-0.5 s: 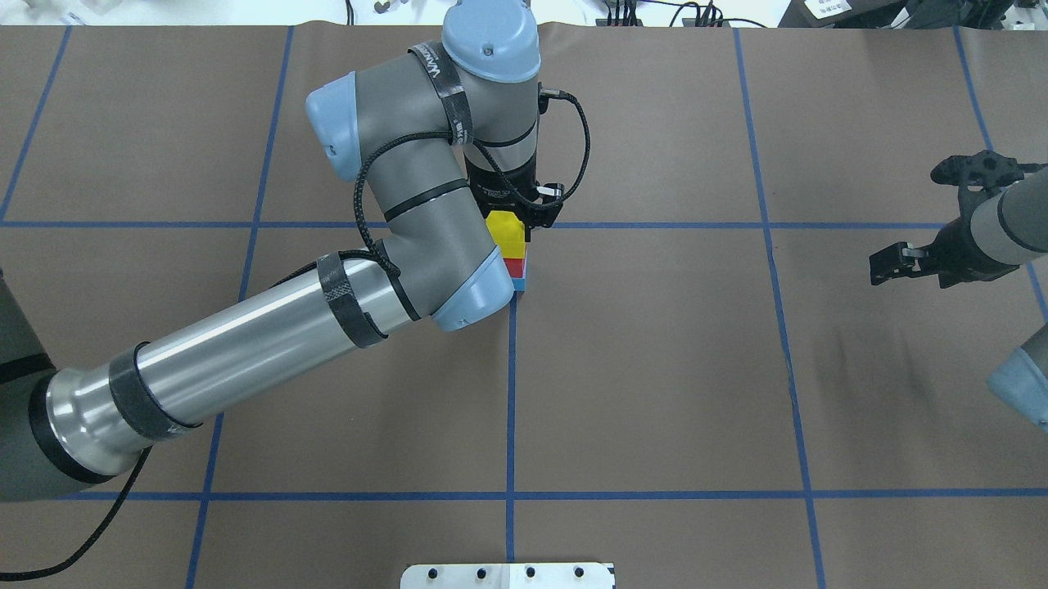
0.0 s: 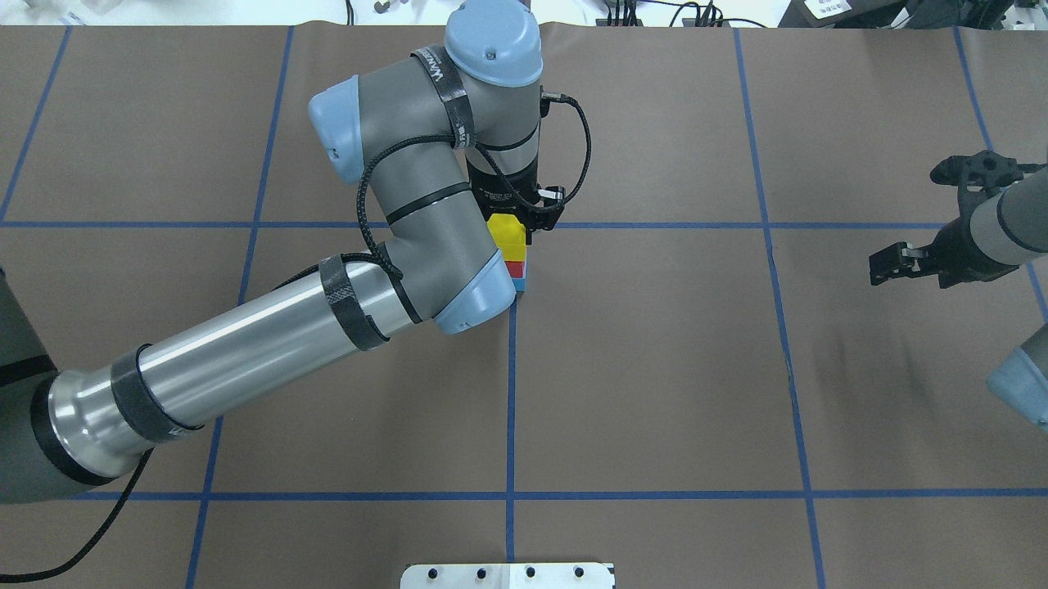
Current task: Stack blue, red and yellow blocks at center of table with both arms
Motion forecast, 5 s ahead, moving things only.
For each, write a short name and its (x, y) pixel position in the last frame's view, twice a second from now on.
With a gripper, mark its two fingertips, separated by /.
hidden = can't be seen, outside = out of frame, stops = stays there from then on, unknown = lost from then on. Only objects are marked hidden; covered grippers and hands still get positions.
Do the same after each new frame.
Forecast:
robot's left gripper: (489, 236)/(527, 240) (490, 238)/(527, 241) (490, 237)/(528, 240) (490, 237)/(528, 240) (490, 237)/(527, 241) (491, 240)/(529, 243) (480, 236)/(540, 241) (472, 230)/(538, 236) (322, 227)/(392, 237) (93, 206)/(164, 228) outside
robot's right gripper: (876, 280)/(940, 282) (876, 280)/(940, 282) (876, 280)/(940, 282) (876, 280)/(940, 282) (875, 280)/(939, 282) (875, 280)/(939, 282) (874, 279)/(938, 281) (875, 279)/(939, 281) (901, 270)/(965, 272) (946, 254)/(1008, 256) (1007, 218)/outside

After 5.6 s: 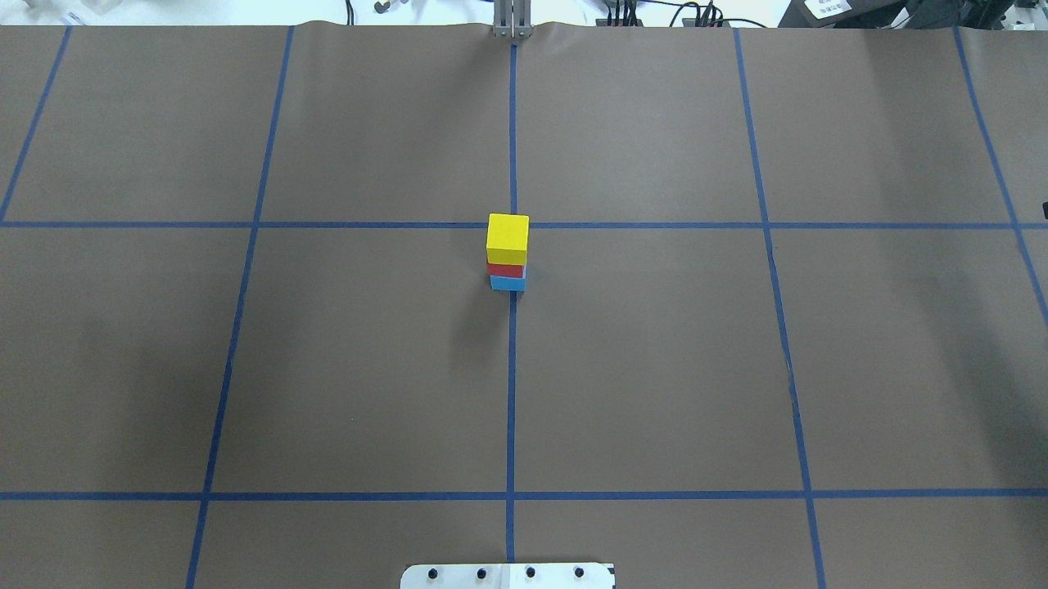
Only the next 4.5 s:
robot's right gripper: (1046, 212)/outside outside outside outside outside outside outside outside stops

